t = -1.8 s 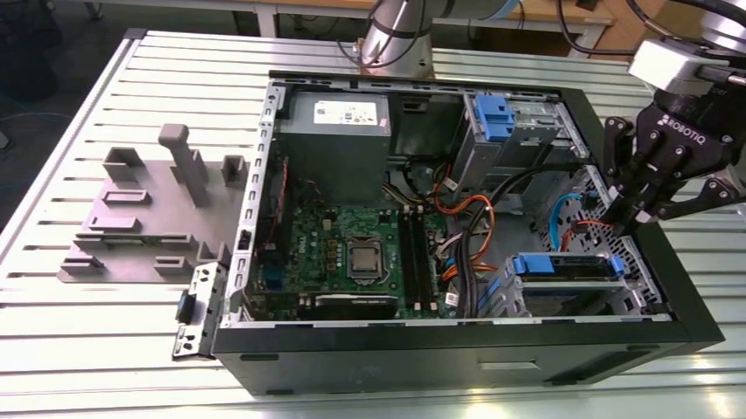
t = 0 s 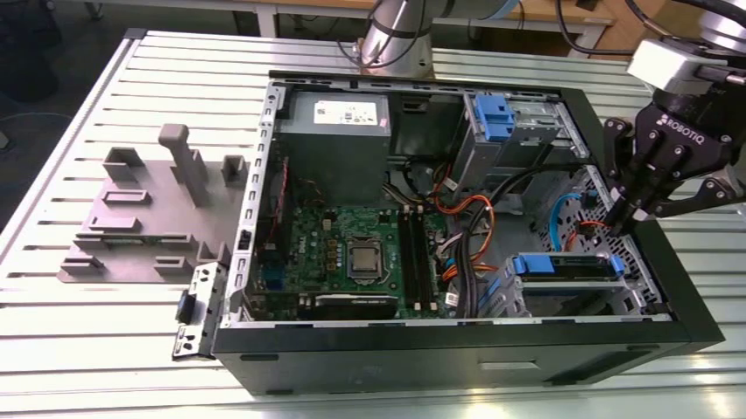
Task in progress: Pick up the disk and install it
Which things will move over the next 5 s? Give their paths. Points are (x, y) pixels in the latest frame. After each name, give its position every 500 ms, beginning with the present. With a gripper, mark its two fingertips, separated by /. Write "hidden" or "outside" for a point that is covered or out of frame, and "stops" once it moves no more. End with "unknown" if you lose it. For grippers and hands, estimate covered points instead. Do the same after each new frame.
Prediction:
gripper: (614, 225)/(619, 230) (608, 225)/(613, 230) (605, 225)/(610, 230) (604, 225)/(609, 230) (605, 226)/(610, 231) (604, 229)/(610, 234) (601, 230)/(606, 234) (599, 229)/(604, 234) (599, 232)/(604, 237) stops

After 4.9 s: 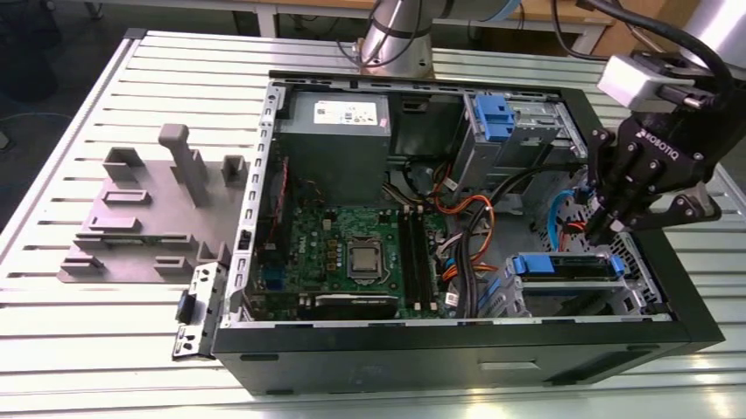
gripper: (595, 234)/(599, 239) (595, 238)/(599, 243) (595, 243)/(599, 248) (592, 245)/(596, 250) (591, 247)/(595, 252) (589, 247)/(593, 252) (587, 247)/(591, 253) (586, 247)/(590, 252) (584, 244)/(587, 249) stops

